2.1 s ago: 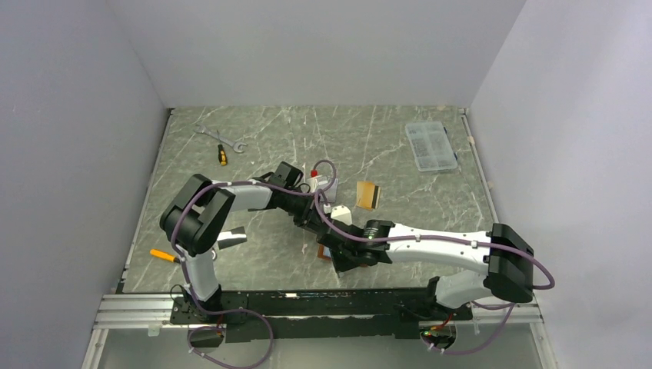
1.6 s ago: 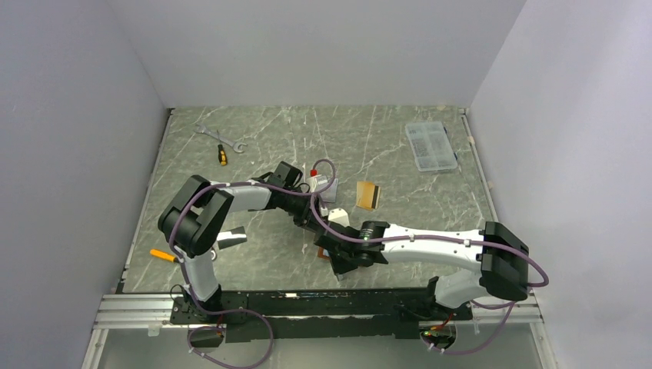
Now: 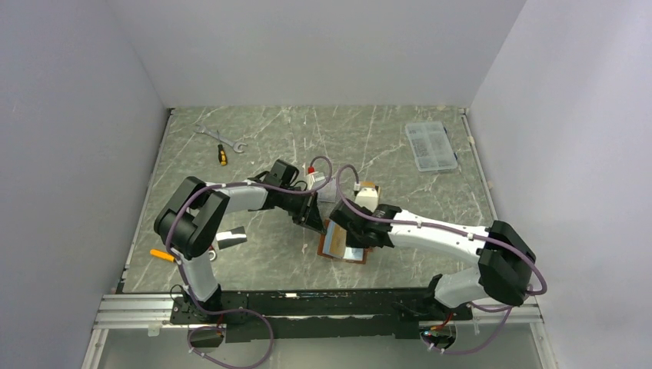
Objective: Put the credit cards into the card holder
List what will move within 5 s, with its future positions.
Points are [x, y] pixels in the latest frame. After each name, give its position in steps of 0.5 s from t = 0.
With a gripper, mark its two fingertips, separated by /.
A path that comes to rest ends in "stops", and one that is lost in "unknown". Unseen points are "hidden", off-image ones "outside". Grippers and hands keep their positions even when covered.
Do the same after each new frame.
brown leather card holder: [343, 243] [341, 242] [341, 243] [341, 244] [340, 245] [341, 245] [342, 246] [345, 246] [349, 248] [355, 250] [355, 250]
silver card with black stripe: [354, 247] [354, 244] [354, 245] [354, 245] [354, 245] [354, 246] [355, 247] [358, 248] [363, 249] [370, 251] [368, 237]
robot's left gripper: [326, 232]/[326, 232] [326, 231]/[326, 231] [323, 233]/[323, 233] [314, 230]/[316, 231] [320, 237]/[322, 239] [322, 239]/[323, 241] [326, 235]/[328, 237] [334, 236]/[336, 238] [347, 234]/[348, 237] [340, 237]/[341, 239] [337, 237]/[339, 239]
robot's right gripper: [354, 240]/[354, 240] [356, 241]/[357, 241] [352, 243]/[352, 243] [353, 244]/[353, 244] [353, 244]/[353, 244] [354, 245]/[354, 245] [354, 245]/[354, 245] [357, 246]/[357, 246] [361, 247]/[361, 247] [375, 250]/[375, 250] [375, 229]/[375, 229]

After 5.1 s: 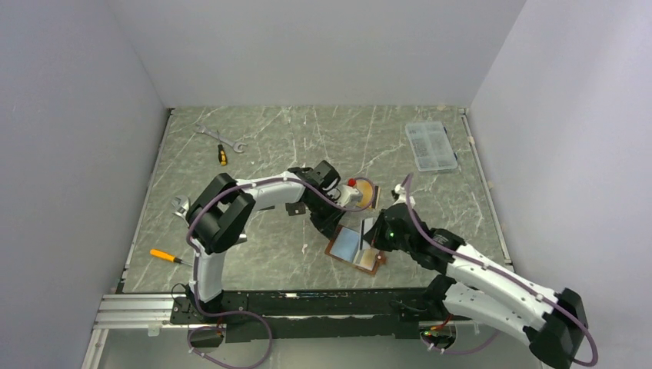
silver card with black stripe: [368, 233] [366, 244] [364, 254] [364, 255] [362, 254] [365, 247] [366, 245] [366, 243] [365, 239] stops
robot's left gripper: [332, 237]/[333, 239] [321, 255]/[322, 257] [328, 246]/[329, 249] [339, 228]/[339, 232] [333, 236]/[333, 240] [329, 245]/[329, 248] [326, 251]/[325, 255] [327, 264]/[326, 268] stops
robot's right gripper: [366, 236]/[366, 236] [362, 252]/[362, 252] [363, 255]/[363, 255] [363, 257]/[363, 257] [361, 255]/[361, 255] [364, 245]/[364, 245] [365, 246]/[365, 246] [364, 242]/[364, 242] stops

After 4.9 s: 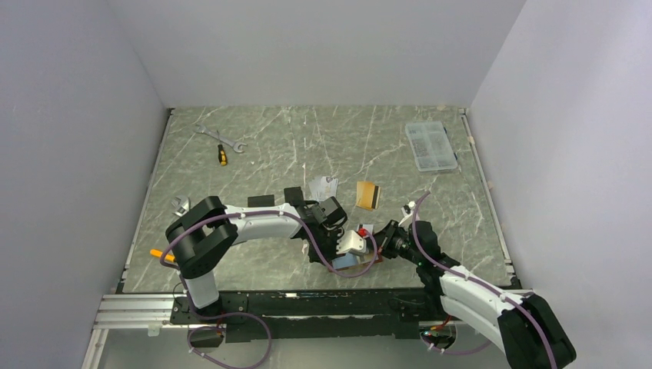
silver card with black stripe: [365, 237] [364, 239] [363, 242] [359, 250] [358, 253] [357, 254] [357, 257] stops
robot's left gripper: [327, 263]/[327, 264] [327, 263]/[327, 264] [327, 264]/[327, 264] [326, 263]/[326, 263] [325, 253]/[325, 253] [326, 252]/[326, 252] [326, 252]/[326, 252] [326, 253]/[326, 253] [315, 242]/[315, 242] [324, 249]/[324, 249] [338, 252]/[338, 252]
robot's right gripper: [363, 240]/[363, 240] [359, 243]/[359, 243] [358, 245]/[358, 245] [355, 249]/[355, 249] [354, 253]/[354, 253] [354, 256]/[354, 256] [354, 258]/[354, 258] [347, 257]/[350, 259] [337, 255]/[349, 260] [341, 257]/[357, 262] [343, 259]/[359, 263]

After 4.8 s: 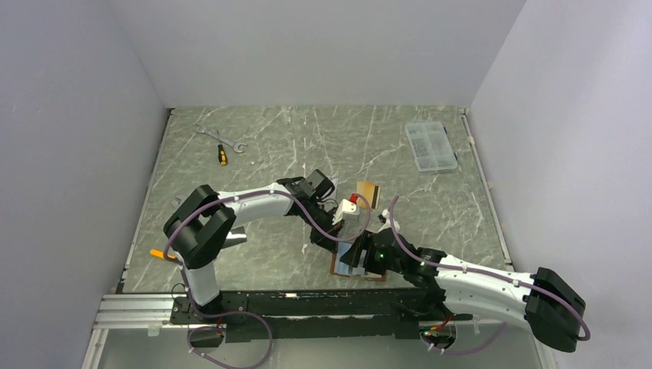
brown leather card holder: [359, 260] [356, 259] [351, 255] [352, 253] [352, 253] [348, 252] stops
silver card with black stripe: [356, 259] [353, 258] [347, 254] [351, 252] [348, 252] [340, 250] [341, 249] [341, 250] [340, 249] stops
robot's left gripper: [337, 252]/[337, 252] [338, 254]/[338, 254] [334, 250]/[334, 250] [337, 250]/[337, 250] [326, 246]/[326, 247] [318, 248]/[318, 248] [322, 252]/[322, 252] [319, 247]/[319, 247] [323, 246]/[323, 246] [322, 248]/[322, 248] [314, 239]/[314, 240]
robot's right gripper: [342, 258]/[359, 263] [340, 255]/[355, 260] [338, 251]/[353, 255] [350, 253]/[364, 257] [349, 253]/[359, 255] [340, 254]/[349, 255] [334, 252]/[343, 252] [351, 249]/[351, 249] [352, 249]/[353, 249] [347, 248]/[347, 248] [344, 238]/[362, 242]

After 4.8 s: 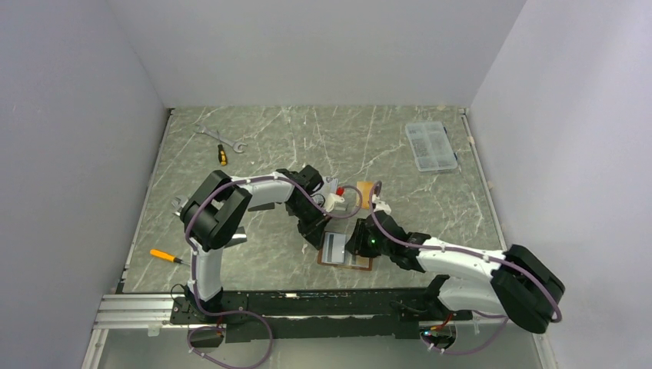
brown leather card holder: [345, 251] [345, 250] [345, 250] [344, 248] [341, 247] [338, 244] [327, 224] [325, 217] [326, 219] [324, 228] [326, 241]
silver card with black stripe: [335, 248] [336, 248] [336, 248] [334, 246] [331, 245] [328, 242] [319, 224] [316, 218] [317, 215] hidden hidden
robot's left gripper: [320, 247]/[320, 247] [303, 210]/[310, 231] [273, 195]/[284, 214] [276, 211]/[286, 231] [294, 223]/[301, 243] [309, 228]/[314, 248] [300, 202]/[306, 224] [281, 197]/[293, 213] [302, 208]/[305, 225] [307, 214]/[311, 231] [316, 228]/[320, 248]
robot's right gripper: [345, 246]/[352, 247] [353, 244]/[375, 252] [359, 257]/[378, 269] [359, 255]/[369, 263] [359, 253]/[365, 258] [355, 251]/[358, 253] [345, 227]/[345, 227] [348, 221]/[348, 221] [340, 222]/[340, 222] [325, 230]/[325, 230] [334, 250]/[335, 250]

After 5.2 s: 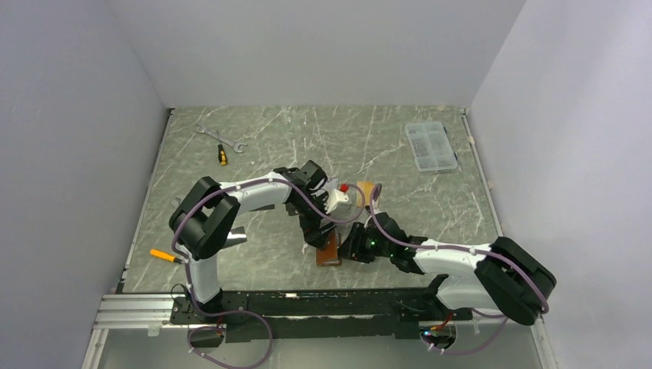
robot's left gripper: [319, 228]/[323, 249] [319, 230]/[321, 251] [317, 231]/[317, 252] [320, 232]/[318, 251] [319, 233]/[316, 252] [319, 233]/[315, 252] [320, 234]/[315, 253] [322, 236]/[317, 254] [331, 220]/[333, 240] [332, 219]/[334, 243] [309, 185]/[317, 211]
robot's right gripper: [336, 253]/[343, 255] [337, 254]/[350, 253] [337, 255]/[351, 251] [336, 246]/[347, 243] [348, 252]/[366, 248] [335, 253]/[352, 245] [336, 239]/[336, 239] [349, 242]/[350, 242] [355, 245]/[360, 246] [360, 236]/[364, 239] [355, 246]/[356, 246]

